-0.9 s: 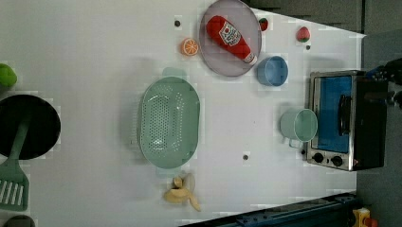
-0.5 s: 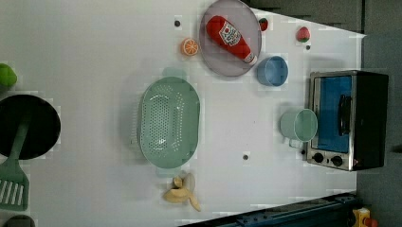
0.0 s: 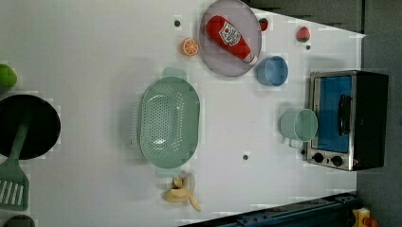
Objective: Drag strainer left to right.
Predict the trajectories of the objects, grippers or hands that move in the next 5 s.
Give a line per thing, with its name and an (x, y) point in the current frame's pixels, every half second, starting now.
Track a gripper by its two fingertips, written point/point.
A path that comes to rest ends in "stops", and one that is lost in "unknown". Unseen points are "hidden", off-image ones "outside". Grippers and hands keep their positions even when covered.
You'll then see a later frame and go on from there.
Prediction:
green oval strainer: (168, 122) (168, 122) (168, 122) (168, 122) (170, 123) (181, 124) (201, 123) (221, 121) (242, 118) (260, 117) (270, 118)
black robot gripper: outside outside outside (167, 109)/(172, 141) (175, 114)/(180, 144) (186, 111)/(190, 140) (207, 110)/(209, 139) (227, 109)/(228, 136) (246, 107)/(248, 133) (263, 107)/(263, 132) (272, 107)/(273, 131)

